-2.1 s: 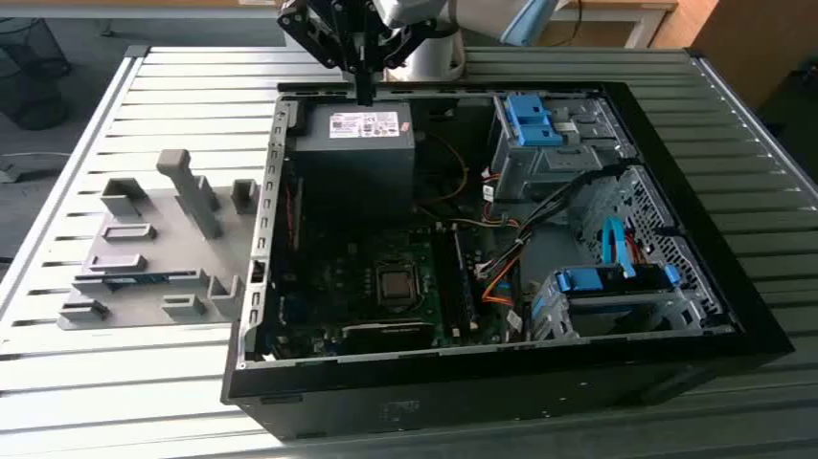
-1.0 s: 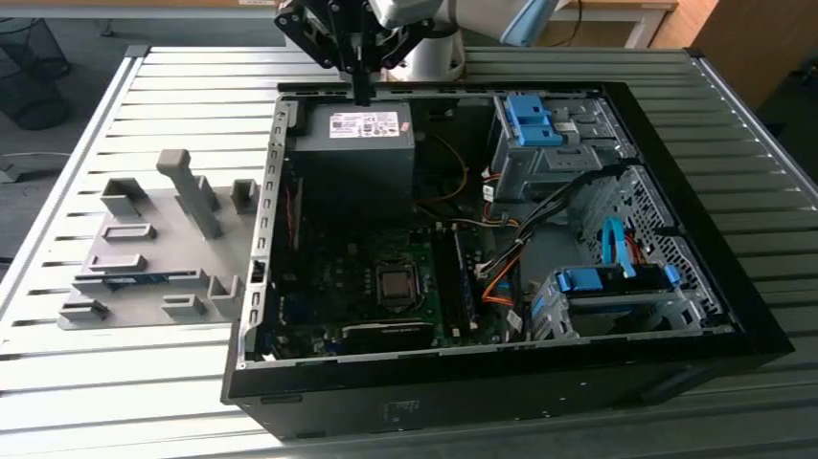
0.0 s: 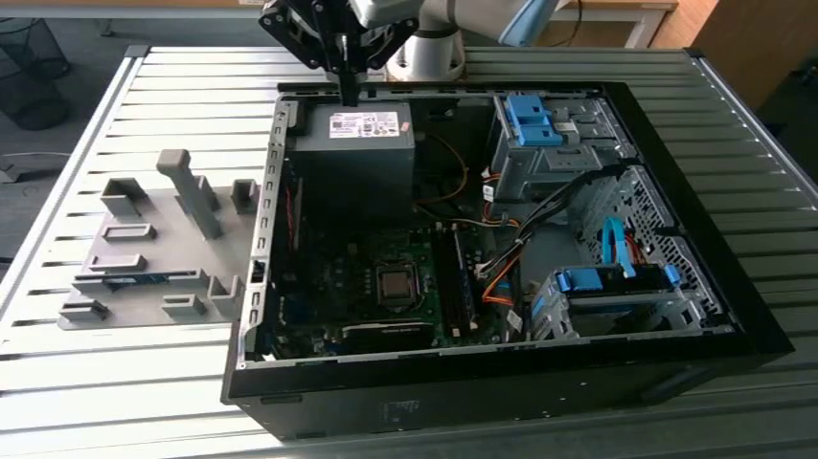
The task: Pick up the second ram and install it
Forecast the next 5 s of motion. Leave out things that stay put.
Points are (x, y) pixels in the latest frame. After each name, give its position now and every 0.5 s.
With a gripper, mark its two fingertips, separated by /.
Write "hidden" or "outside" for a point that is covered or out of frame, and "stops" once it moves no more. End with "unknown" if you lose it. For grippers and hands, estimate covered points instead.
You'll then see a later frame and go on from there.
gripper: (352, 102)/(352, 102) (346, 102)/(345, 102) (339, 103)/(339, 103) (334, 103)/(333, 103) (327, 103)/(326, 103) (316, 103)/(316, 103) (306, 104)/(306, 104) (299, 104)/(299, 104) (294, 104)/(293, 104) (288, 104)/(287, 104) (282, 105)/(281, 105)

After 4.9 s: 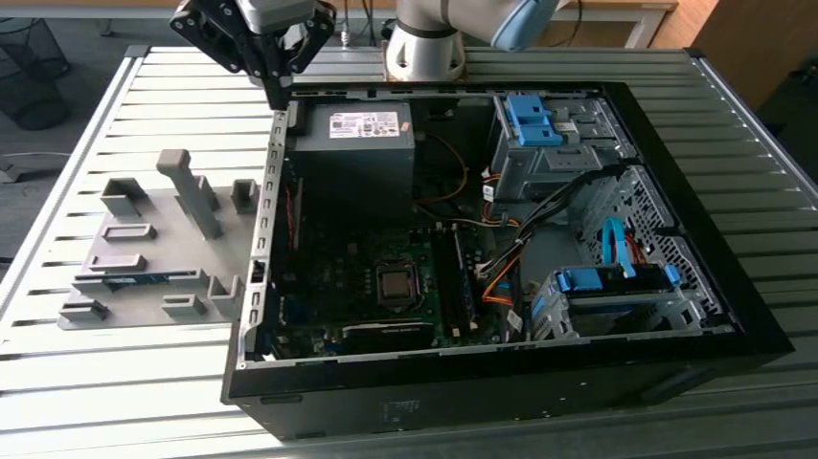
gripper: (283, 105)/(282, 105) (277, 105)/(276, 105) (271, 106)/(270, 106) (264, 106)/(264, 106) (258, 106)/(257, 106) (249, 107)/(249, 107) (237, 107)/(237, 107) (226, 108)/(225, 108) (211, 109)/(211, 109) (196, 110)/(196, 110) (181, 112)/(180, 112)

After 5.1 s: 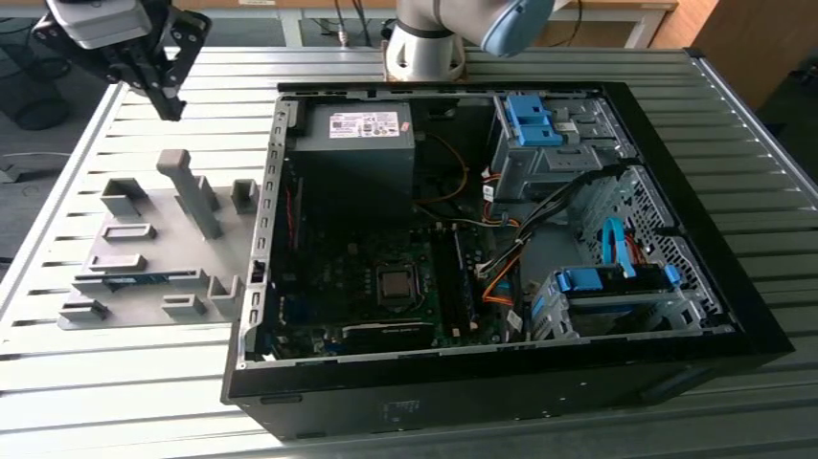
gripper: (177, 113)/(176, 113) (159, 117)/(159, 117) (141, 120)/(140, 120) (123, 123)/(123, 123) (112, 129)/(112, 129) (104, 135)/(103, 134) (103, 135)/(102, 135) (101, 137)/(100, 137) (95, 142)/(94, 142) (89, 146)/(88, 146) (87, 147)/(86, 146)

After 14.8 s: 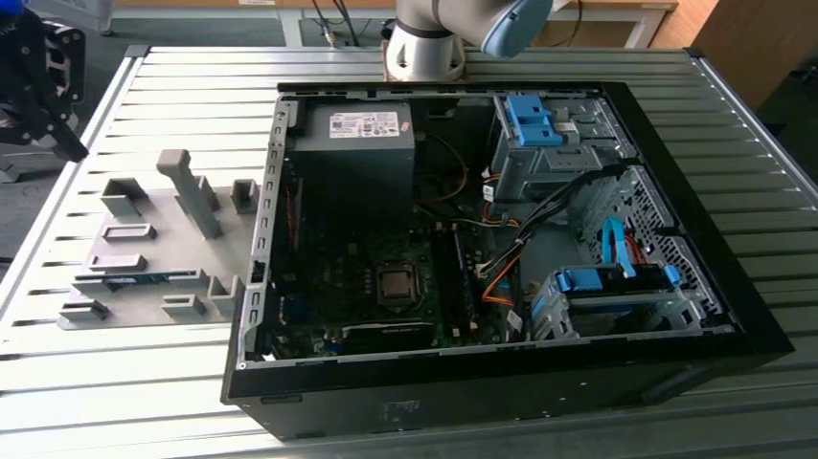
gripper: (75, 153)/(75, 154) (76, 155)/(75, 155) (76, 157)/(76, 157) (73, 158)/(72, 159) (77, 154)/(67, 167) (82, 154)/(63, 180) (82, 162)/(63, 188) stops

